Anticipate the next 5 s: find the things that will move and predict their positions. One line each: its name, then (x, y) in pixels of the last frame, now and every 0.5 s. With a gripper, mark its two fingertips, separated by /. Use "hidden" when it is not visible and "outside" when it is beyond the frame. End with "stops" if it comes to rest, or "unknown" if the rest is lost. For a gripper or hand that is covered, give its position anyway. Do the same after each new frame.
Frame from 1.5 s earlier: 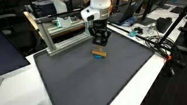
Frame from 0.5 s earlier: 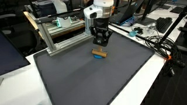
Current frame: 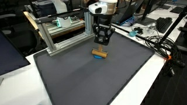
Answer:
gripper: (98, 40)/(104, 42) (98, 40)/(104, 42) (98, 40)/(104, 42) (98, 41)/(104, 42) (98, 41)/(104, 43) (98, 41)/(103, 43) (97, 41)/(103, 43) (97, 41)/(103, 43) (96, 42)/(102, 44) (96, 43)/(103, 45) (96, 44)/(102, 46)

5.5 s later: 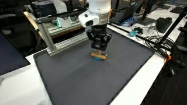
wooden hand roller: (98, 55) (98, 56) (98, 56) (96, 62) (95, 65) (96, 57) (98, 50) (99, 48) (101, 50) (102, 51) (101, 52)
gripper: (95, 46)/(101, 47) (95, 46)/(101, 48) (94, 46)/(101, 48) (91, 54)/(98, 56) (90, 53)/(97, 55) (94, 40)/(102, 40) (96, 35)/(103, 34) (96, 35)/(102, 33) (98, 37)/(104, 34) (101, 41)/(105, 37) (100, 42)/(103, 39)

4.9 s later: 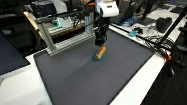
wooden hand roller: (101, 52) (101, 53) (102, 55) (103, 56) (104, 55) (102, 55) (101, 55) stops
gripper: (100, 42)/(103, 38) (100, 42)/(103, 39) (103, 46)/(105, 42) (103, 46)/(105, 42) (104, 43)/(106, 40) (102, 43)/(105, 40) (101, 44)/(104, 41) stops

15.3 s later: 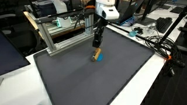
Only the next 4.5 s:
wooden hand roller: (96, 54) (96, 54) (96, 54) (95, 54) (95, 54) (89, 52) (77, 49) (82, 48) (93, 48) (99, 51)
gripper: (97, 44)/(99, 40) (96, 44)/(98, 40) (96, 44)/(98, 40) (96, 44)/(98, 40) (95, 43)/(97, 40) (93, 43)/(96, 40) (80, 42)/(82, 38) (81, 40)/(84, 37) (92, 36)/(95, 32) (100, 40)/(102, 37)

